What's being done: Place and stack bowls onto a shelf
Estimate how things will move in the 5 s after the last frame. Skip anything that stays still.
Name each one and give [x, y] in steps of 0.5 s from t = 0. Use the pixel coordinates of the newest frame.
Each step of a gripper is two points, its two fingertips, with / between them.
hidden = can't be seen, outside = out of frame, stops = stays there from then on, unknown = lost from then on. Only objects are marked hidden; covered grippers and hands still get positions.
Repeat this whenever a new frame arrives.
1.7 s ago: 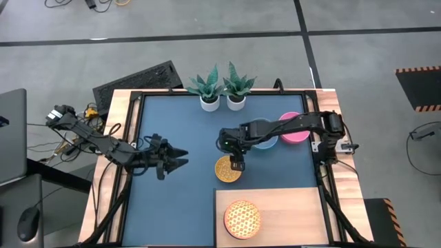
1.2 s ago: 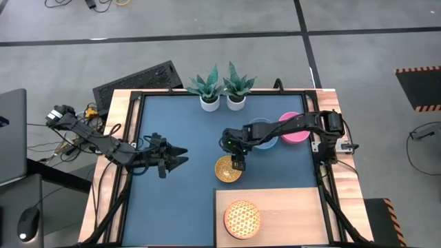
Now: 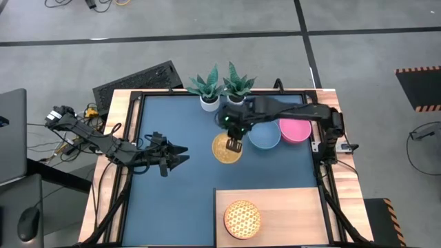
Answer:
yellow patterned bowl: [227, 148] [242, 179] [247, 212] [248, 216] stops
robot's left gripper: [188, 149]/[189, 156] [189, 154]/[189, 161] [189, 154]/[189, 162] [188, 155]/[189, 162] [188, 155]/[189, 162] [188, 155]/[189, 162] [188, 155]/[189, 162] [191, 161]/[187, 171] [204, 201]/[204, 202] [231, 231]/[231, 231] [234, 236]/[234, 236]
robot's right gripper: [228, 137]/[228, 136] [240, 166]/[240, 165] [243, 195]/[243, 194] [246, 201]/[246, 200] [247, 201]/[247, 200] [245, 202]/[245, 197] [246, 204]/[247, 196] [243, 202]/[243, 195] [250, 175]/[253, 169] [249, 167]/[251, 161] [269, 166]/[270, 159]

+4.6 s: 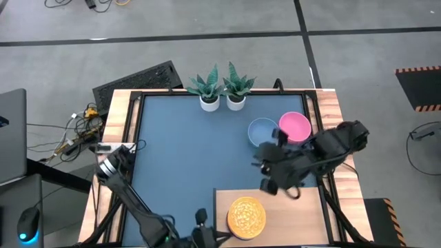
robot's left gripper: [234, 234]/[234, 234] [234, 236]/[234, 236] [235, 238]/[235, 238] [234, 241]/[234, 241] [236, 234]/[236, 234] [235, 231]/[235, 231] [235, 229]/[235, 229] [233, 226]/[233, 226] stops
robot's right gripper: [252, 163]/[254, 156] [271, 170]/[272, 163] [269, 185]/[270, 177] [261, 191]/[262, 183] [263, 191]/[264, 184] [263, 192]/[264, 185] [262, 190]/[263, 183] [265, 195]/[266, 187] [265, 194]/[266, 187] [265, 194]/[266, 187] [254, 194]/[256, 187]

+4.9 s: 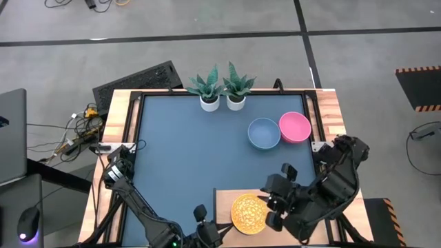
robot's right gripper: [258, 195]/[260, 189] [269, 167]/[271, 160] [300, 145]/[300, 143] [289, 175]/[288, 173] [282, 192]/[282, 189] [280, 197]/[280, 195] [274, 207]/[274, 204] [270, 209]/[270, 206] stops

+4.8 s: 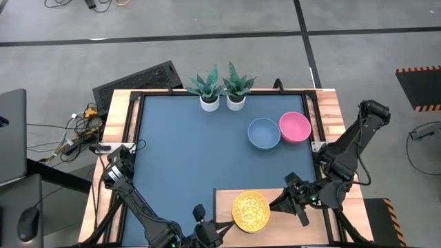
robot's left gripper: [235, 222]/[235, 222] [237, 222]/[237, 222] [237, 222]/[237, 222] [237, 220]/[237, 220] [236, 220]/[236, 220] [236, 220]/[236, 220] [236, 220]/[236, 220] [237, 219]/[237, 219] [234, 223]/[234, 223] [242, 229]/[242, 229] [249, 232]/[249, 232]

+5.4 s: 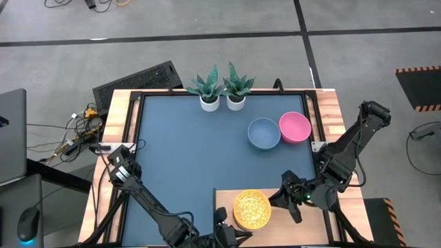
robot's left gripper: [252, 235]/[252, 235] [250, 232]/[250, 232] [248, 230]/[248, 230] [252, 230]/[252, 230] [252, 230]/[252, 230] [251, 230]/[251, 230] [251, 230]/[251, 230] [251, 229]/[251, 229] [238, 227]/[238, 227] [239, 218]/[239, 218] [237, 219]/[237, 219]

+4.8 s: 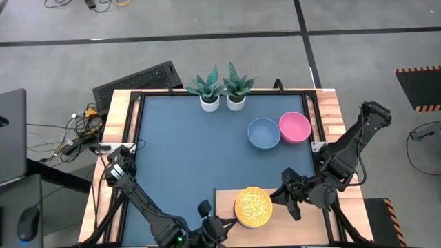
yellow patterned bowl: [254, 207] [254, 208] [254, 210] [254, 205] [253, 202] stops
robot's right gripper: [269, 201]/[269, 198] [269, 203]/[269, 199] [273, 208]/[273, 204] [271, 204]/[271, 201] [271, 203]/[271, 199] [278, 208]/[277, 204] [268, 222]/[267, 218] [267, 222]/[267, 217] [270, 223]/[269, 218] [263, 216]/[262, 211] [264, 228]/[263, 223]

